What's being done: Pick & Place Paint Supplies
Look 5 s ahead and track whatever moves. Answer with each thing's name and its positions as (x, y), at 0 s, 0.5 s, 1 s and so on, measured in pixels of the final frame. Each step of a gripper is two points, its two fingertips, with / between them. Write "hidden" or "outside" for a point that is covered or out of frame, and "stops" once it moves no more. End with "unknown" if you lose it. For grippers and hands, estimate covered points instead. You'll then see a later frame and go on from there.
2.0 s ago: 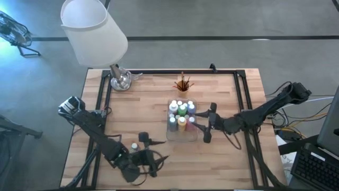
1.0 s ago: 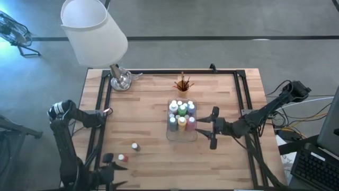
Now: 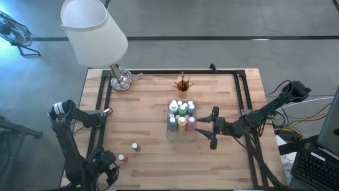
small red paint bottle: (123, 158) (123, 158) (123, 157) (123, 157) (125, 159) (142, 150) (158, 142) (171, 134) stops
robot's left gripper: (115, 159)/(120, 168) (117, 154)/(123, 165) (119, 149)/(125, 159) (121, 152)/(124, 158) (122, 159)/(123, 163) (132, 161)/(133, 167) (159, 144)/(160, 150) (173, 128)/(173, 133) stops
robot's right gripper: (195, 129)/(196, 121) (195, 129)/(196, 121) (195, 129)/(196, 121) (195, 128)/(196, 122) (195, 127)/(195, 123) (195, 126)/(196, 123) (199, 116)/(201, 112) (207, 111)/(210, 106) stops

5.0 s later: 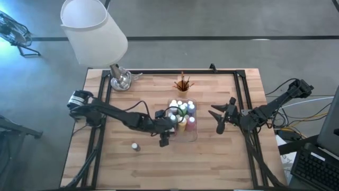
robot's left gripper: (174, 126)/(174, 130) (174, 126)/(175, 131) (174, 126)/(175, 131) (174, 127)/(175, 133) (171, 137)/(171, 144) (141, 160)/(141, 167) (124, 152)/(128, 161) (128, 148)/(133, 158) (134, 144)/(137, 154) (136, 143)/(139, 152) (137, 146)/(139, 150)

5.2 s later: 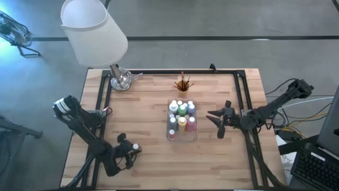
small black paint bottle: (137, 148) (150, 151) (161, 148) (165, 146) (167, 145) (167, 144) (167, 144) (172, 141) (177, 136) (183, 132) (190, 131)
robot's left gripper: (139, 147)/(140, 152) (151, 152)/(153, 157) (165, 147)/(165, 153) (169, 142)/(169, 148) (170, 142)/(171, 147) (170, 142)/(171, 147) (170, 141)/(171, 147) (170, 140)/(171, 149) (163, 134)/(164, 147) (159, 133)/(161, 146) (160, 133)/(162, 146)
robot's right gripper: (207, 116)/(208, 112) (196, 134)/(196, 128) (183, 147)/(182, 140) (173, 151)/(173, 141) (167, 150)/(167, 139) (166, 146)/(166, 139) (166, 144)/(166, 140) (166, 144)/(166, 139) (169, 139)/(169, 134) (182, 131)/(183, 127) (187, 131)/(189, 127)

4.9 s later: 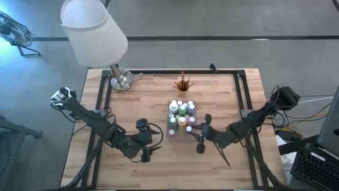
small black paint bottle: (189, 131) (192, 132) (189, 134) (185, 135) (182, 137) stops
robot's left gripper: (160, 133)/(162, 146) (160, 133)/(162, 145) (160, 132)/(162, 144) (160, 132)/(162, 144) (160, 132)/(162, 144) (160, 132)/(162, 144) (160, 130)/(162, 143) (157, 128)/(159, 141) (158, 131)/(159, 136) (158, 133)/(158, 134) (153, 132)/(153, 133)
robot's right gripper: (187, 131)/(188, 127) (190, 131)/(191, 128) (189, 132)/(190, 129) (189, 132)/(190, 128) (188, 131)/(190, 127) (184, 138)/(185, 135) (183, 140)/(183, 138) (191, 131)/(191, 130) (200, 128)/(200, 128) (197, 129)/(197, 129) (196, 127)/(197, 126)

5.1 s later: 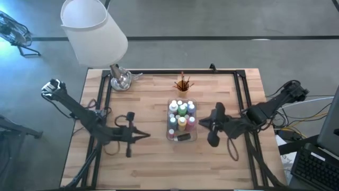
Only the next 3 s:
robot's left gripper: (151, 134)/(150, 135) (140, 132)/(140, 132) (139, 126)/(139, 127) (139, 127)/(139, 127) (137, 128)/(137, 129) stops
robot's right gripper: (199, 125)/(199, 123) (206, 125)/(206, 125) (216, 118)/(216, 117) (221, 109)/(221, 109) stops

